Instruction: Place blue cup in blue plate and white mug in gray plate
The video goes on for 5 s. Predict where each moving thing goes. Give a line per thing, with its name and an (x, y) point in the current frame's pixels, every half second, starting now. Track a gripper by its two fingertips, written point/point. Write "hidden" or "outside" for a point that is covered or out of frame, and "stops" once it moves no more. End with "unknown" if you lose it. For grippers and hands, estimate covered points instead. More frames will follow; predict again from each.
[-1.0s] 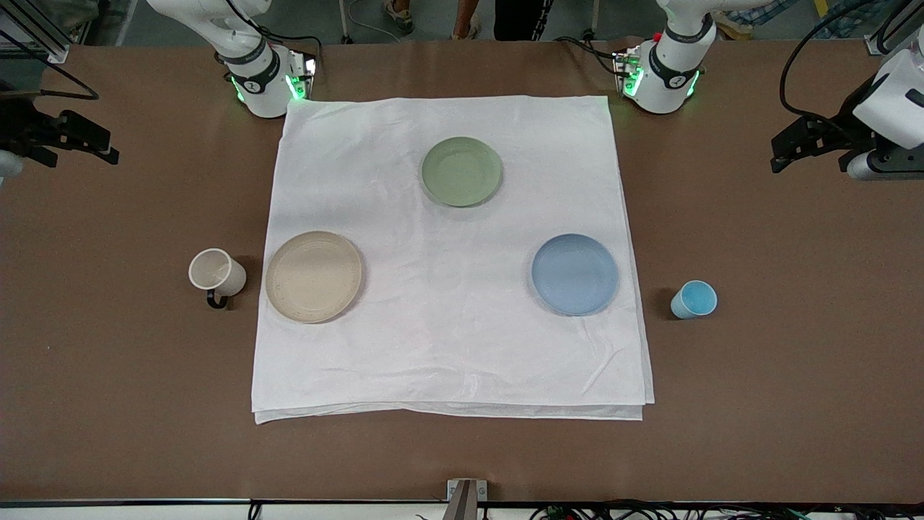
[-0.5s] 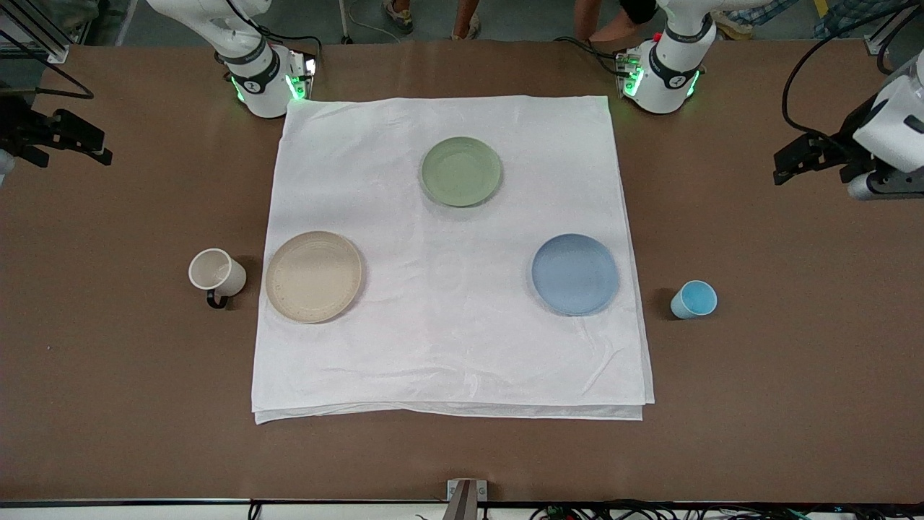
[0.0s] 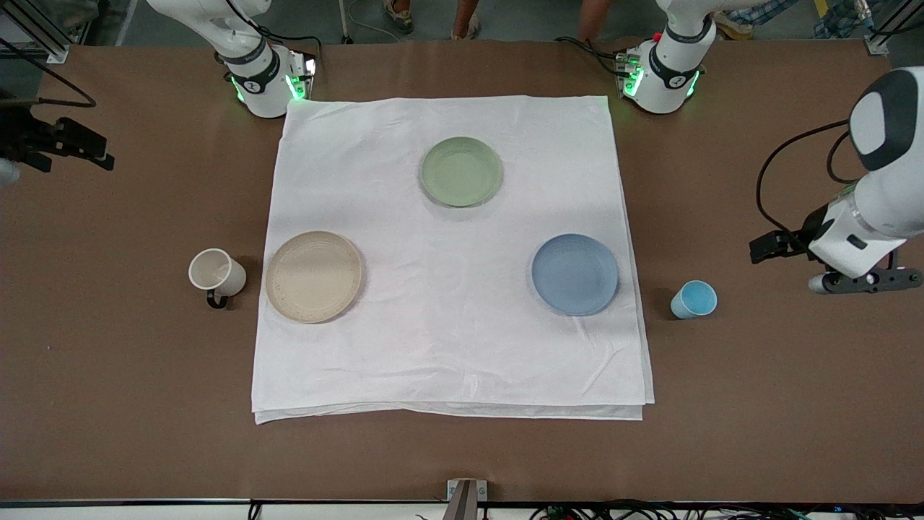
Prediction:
white mug with black handle: (217, 274) (217, 274) (217, 274) (217, 274) (252, 265) (288, 256) (305, 261) stops
blue cup: (694, 299) (694, 300) (694, 301) (694, 302) (646, 280) (599, 261) (583, 266) stops
robot's left gripper: (755, 258)/(807, 255) (715, 298)/(753, 296) (702, 305)/(725, 303) (707, 304)/(709, 304) (665, 279)/(666, 278) (610, 260)/(611, 260) (596, 264)/(600, 264) (618, 283)/(651, 274) (728, 263)/(781, 253) (775, 200)/(839, 196) (765, 163)/(827, 160)
robot's right gripper: (53, 166)/(110, 164) (111, 274)/(160, 273) (186, 299)/(223, 302) (208, 295)/(226, 296) (213, 289)/(221, 290) (282, 279)/(290, 281) (293, 280)/(304, 283) (249, 281)/(287, 288) (132, 250)/(181, 251) (99, 242)/(151, 244) (101, 232)/(155, 232)

